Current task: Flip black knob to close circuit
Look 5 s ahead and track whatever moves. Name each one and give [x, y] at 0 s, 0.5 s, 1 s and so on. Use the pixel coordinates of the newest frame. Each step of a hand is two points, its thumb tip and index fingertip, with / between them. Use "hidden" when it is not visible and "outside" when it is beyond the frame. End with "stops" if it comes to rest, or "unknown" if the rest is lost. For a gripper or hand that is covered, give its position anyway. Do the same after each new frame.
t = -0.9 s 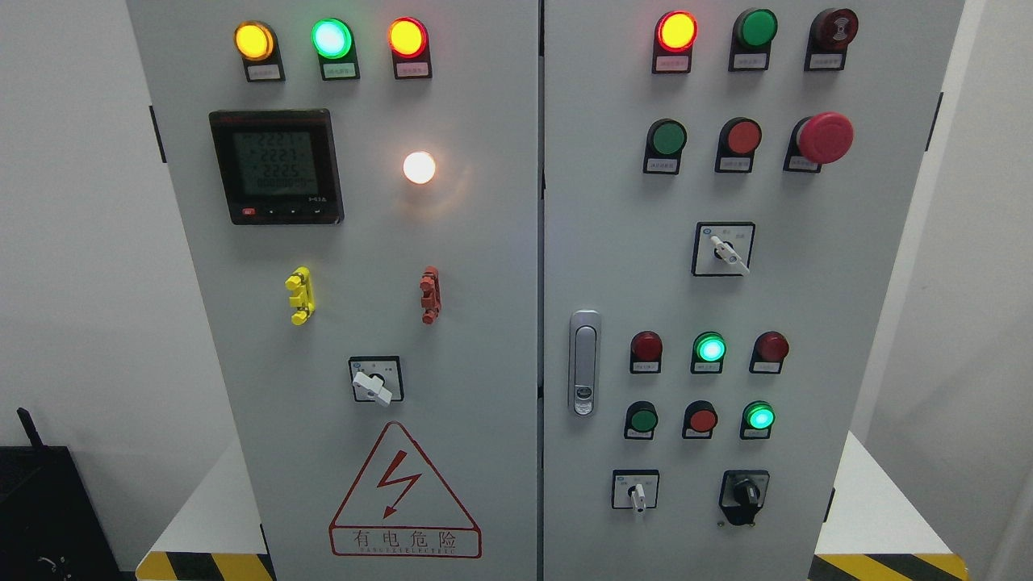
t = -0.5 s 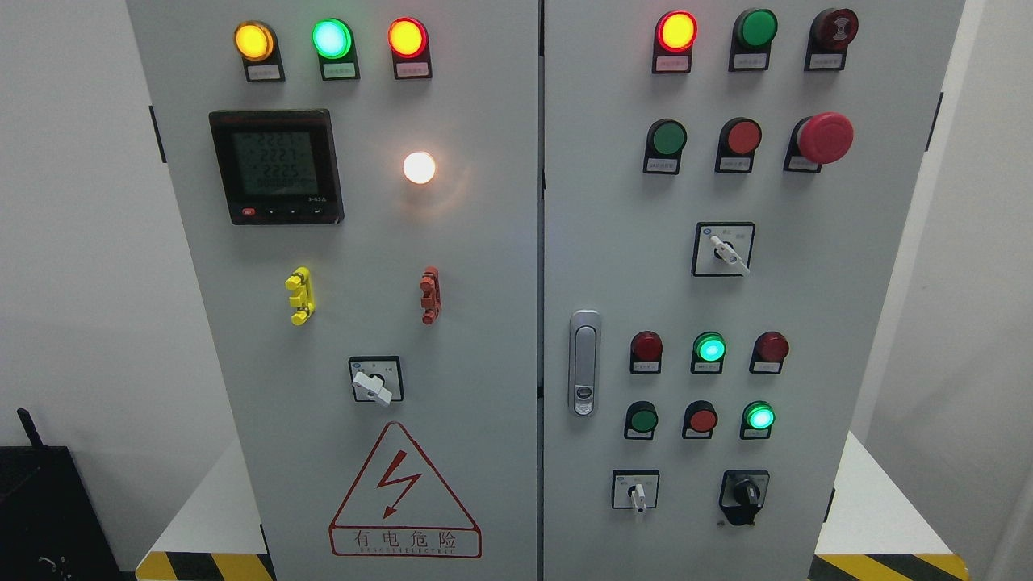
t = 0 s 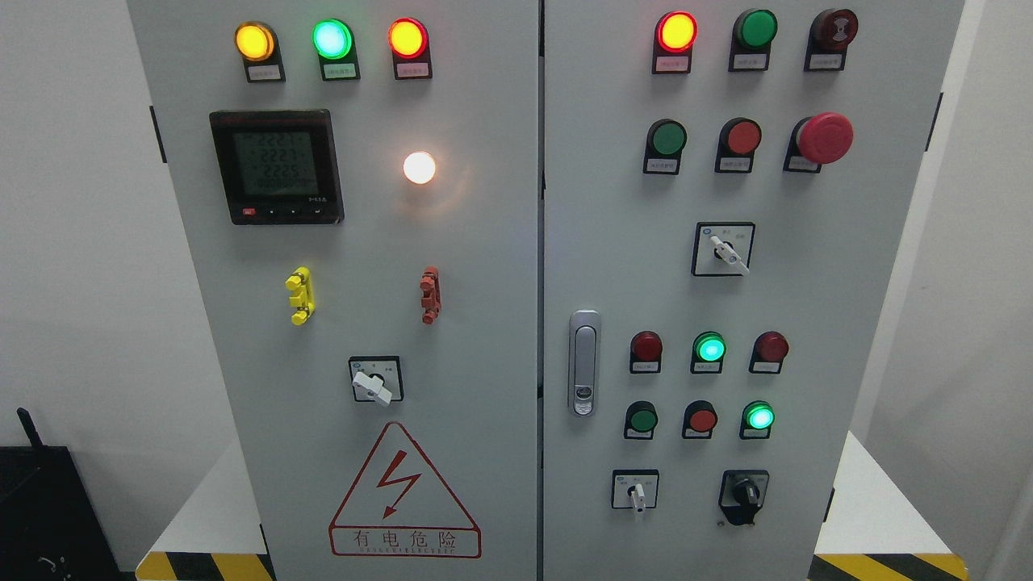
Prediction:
right robot hand: outside outside outside outside outside [749, 545]/[816, 523] [744, 530]/[809, 512] [743, 521]/[805, 506] [741, 520]/[803, 505] [736, 516]/[799, 501] [733, 512]/[796, 497]

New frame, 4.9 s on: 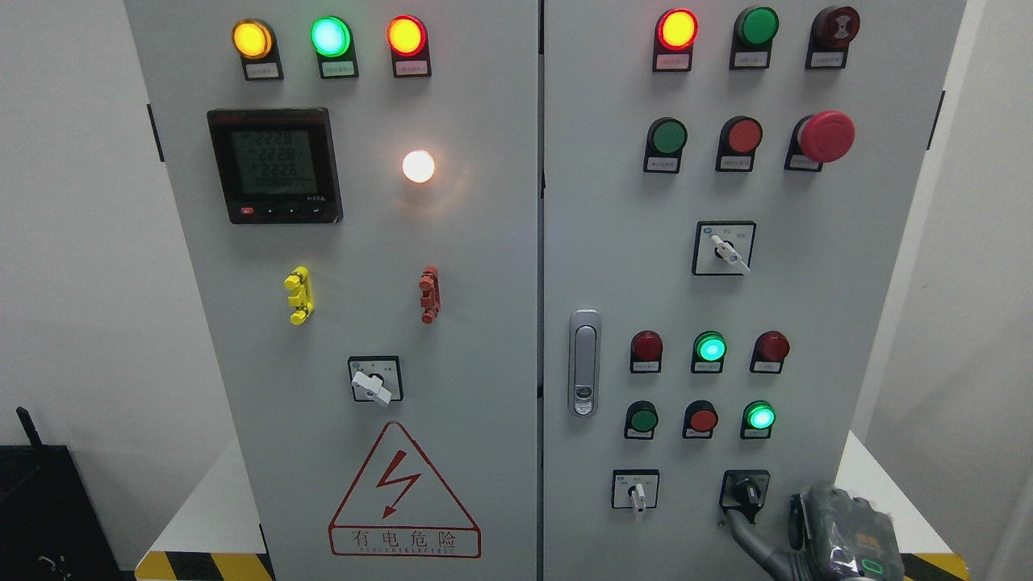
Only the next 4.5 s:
right robot hand: [733, 512]/[796, 497] [733, 512]/[796, 497] [735, 512]/[799, 497] [740, 512]/[804, 496] [747, 515]/[814, 497] [754, 518]/[822, 499] [741, 519]/[808, 503] outside outside outside

